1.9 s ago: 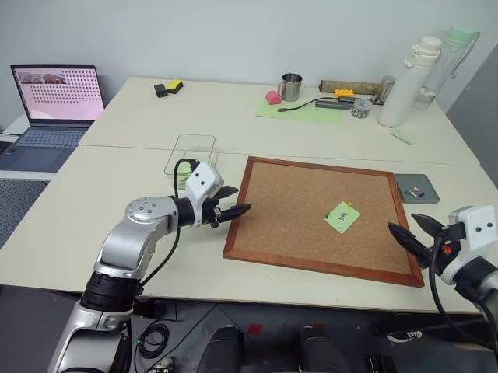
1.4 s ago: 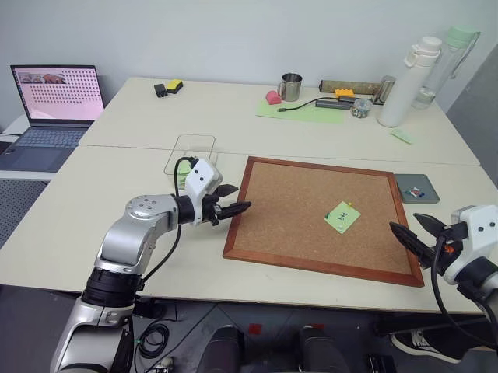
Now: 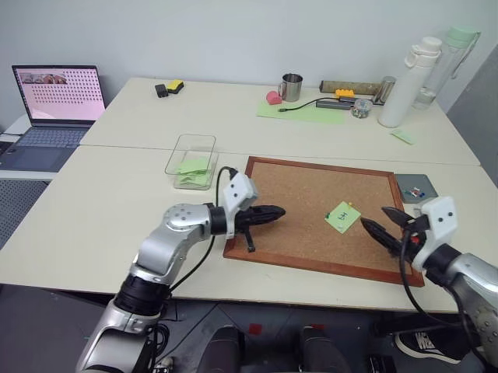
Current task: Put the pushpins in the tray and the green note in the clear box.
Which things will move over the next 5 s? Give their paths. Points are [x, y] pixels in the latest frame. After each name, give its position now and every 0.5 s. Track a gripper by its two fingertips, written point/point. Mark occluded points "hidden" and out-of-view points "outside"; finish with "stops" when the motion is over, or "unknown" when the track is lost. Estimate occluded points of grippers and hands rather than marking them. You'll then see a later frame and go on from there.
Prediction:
yellow pushpin: [350, 204] [350, 204] [350, 204] hidden hidden hidden hidden hidden hidden [417, 188] [417, 188]
left gripper: [286, 212]/[282, 209] [294, 227]/[292, 224] [295, 226]/[293, 224] [293, 227]/[291, 224] [291, 230]/[288, 227] [289, 231]/[287, 228] stops
right gripper: [360, 218]/[381, 207] [342, 206]/[361, 200] [338, 202]/[352, 199] [344, 198]/[348, 196] [358, 182]/[361, 180] [402, 181]/[406, 176] [413, 172]/[426, 170] [353, 206]/[365, 198] [334, 218]/[344, 210] [328, 222]/[337, 216] [332, 218]/[337, 214]

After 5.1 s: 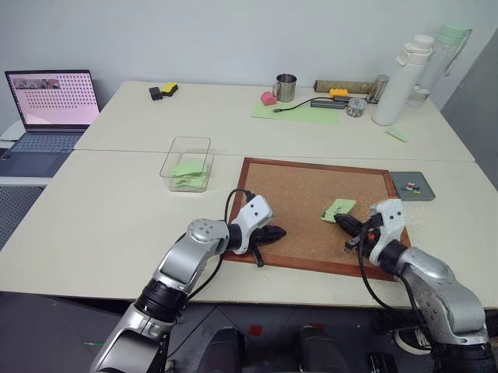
green paper note: [338, 211] [337, 213] [336, 213] [336, 213] [336, 211] [337, 203] [339, 195] [332, 192] [317, 191] [303, 190] [295, 191]
left gripper: [286, 233]/[283, 230] [286, 233]/[283, 230] [285, 234]/[282, 231] [284, 234]/[281, 231] [283, 235]/[281, 232] [283, 235]/[281, 232] [283, 235]/[281, 232] [290, 227]/[288, 224] [301, 210]/[299, 207] [311, 193]/[310, 191] [307, 188]/[306, 186]
right gripper: [334, 217]/[337, 214] [349, 197]/[352, 194] [361, 184]/[369, 181] [362, 182]/[376, 177] [338, 192]/[354, 185] [331, 192]/[342, 186] [325, 193]/[331, 188] [316, 200]/[318, 196] [302, 207]/[304, 203] [288, 213]/[290, 209] [287, 212]/[288, 208]

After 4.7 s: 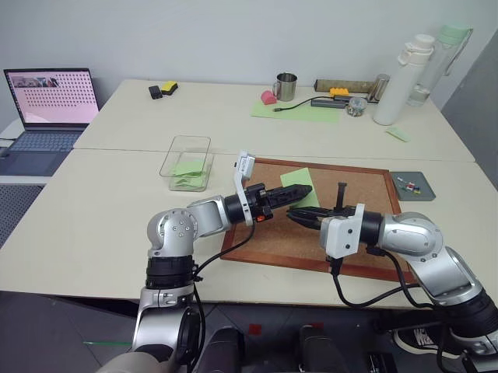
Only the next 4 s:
green paper note: [300, 190] [292, 192] [284, 195] [292, 192] [307, 189] [322, 186] [270, 172] [214, 167] [192, 166]
left gripper: [313, 189]/[311, 186] [304, 188]/[302, 186] [295, 187]/[293, 185] [304, 187]/[302, 184] [322, 189]/[321, 185] [341, 190]/[339, 186] [285, 165]/[275, 162] [224, 147]/[203, 145] [201, 141]/[172, 139]
right gripper: [286, 214]/[288, 211] [287, 211]/[288, 207] [287, 207]/[288, 204] [324, 198]/[326, 194] [366, 188]/[369, 184] [408, 179]/[412, 175] [373, 176]/[391, 171] [327, 184]/[348, 172] [309, 192]/[331, 178]

